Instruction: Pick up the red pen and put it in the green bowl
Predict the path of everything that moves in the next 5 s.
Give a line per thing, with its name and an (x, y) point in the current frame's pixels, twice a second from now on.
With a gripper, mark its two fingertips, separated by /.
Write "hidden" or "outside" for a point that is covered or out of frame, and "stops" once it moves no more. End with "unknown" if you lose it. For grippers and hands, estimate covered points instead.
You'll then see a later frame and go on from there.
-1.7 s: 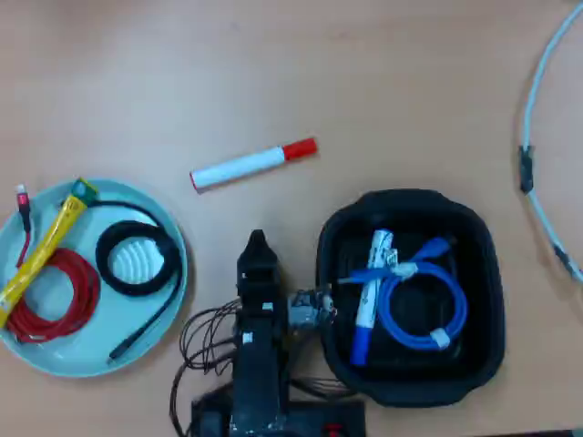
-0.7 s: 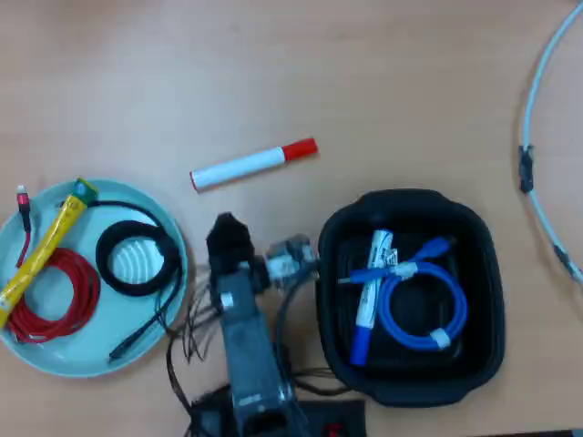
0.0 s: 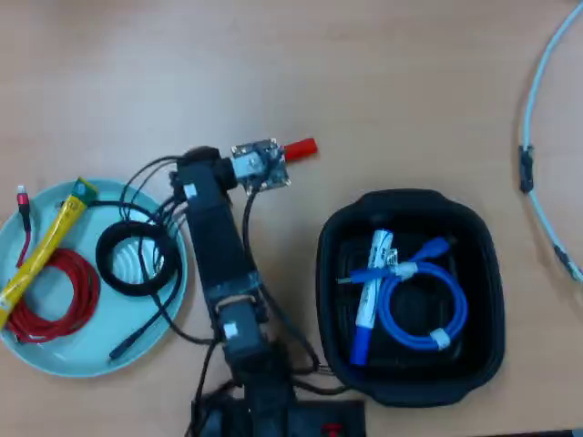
white pen with red cap: (254, 164) (254, 164) (254, 164) (254, 164) (254, 164) (255, 164) (256, 167) (255, 176) (248, 185) (234, 182) (213, 186)
gripper: (200, 158)/(210, 200) (203, 142)/(211, 179) (220, 148)/(225, 184) (225, 157)/(231, 191) (226, 156)/(231, 190) (229, 172)/(231, 184) (231, 180)/(231, 183) (233, 189)/(232, 192) (230, 189)/(229, 192) (207, 177)/(207, 181) (201, 187)/(201, 192)

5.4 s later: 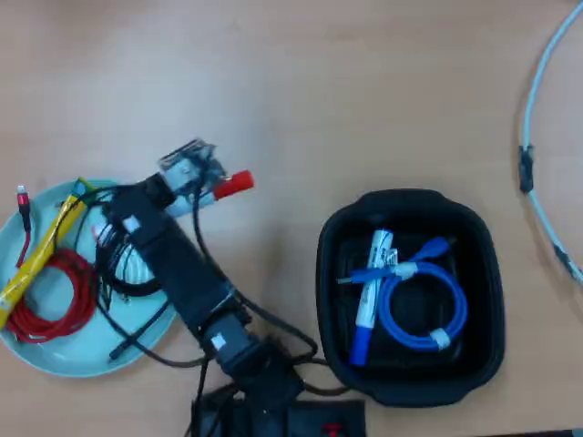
white pen with red cap: (173, 207) (124, 235) (79, 256) (55, 264) (56, 268) (67, 270) (67, 269) (69, 265) (71, 264) (73, 259) (73, 259)
yellow stick packet: (42, 253) (42, 253) (42, 253) (42, 253) (42, 253) (42, 253) (44, 251) (50, 243) stops
gripper: (153, 213)/(154, 217) (98, 248)/(101, 252) (49, 270)/(52, 273) (14, 275)/(18, 277) (34, 282)/(37, 285) (38, 283)/(42, 286) (42, 284)/(47, 288) (46, 279)/(82, 301) (77, 236)/(109, 268) (200, 176)/(209, 215) (251, 217)/(257, 253)

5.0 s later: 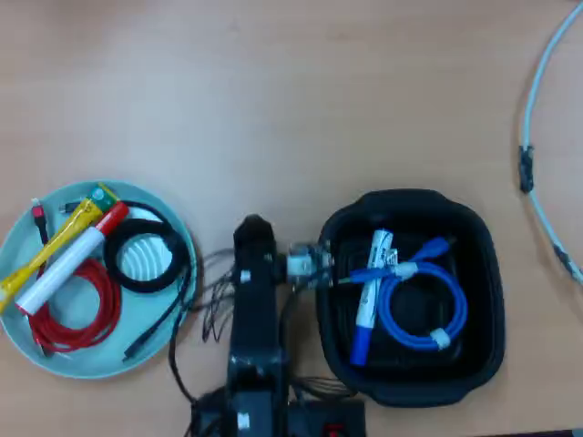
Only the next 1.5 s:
gripper: (251, 217)/(257, 253) (258, 238)/(258, 271) (257, 248)/(257, 281) (258, 248)/(258, 281)

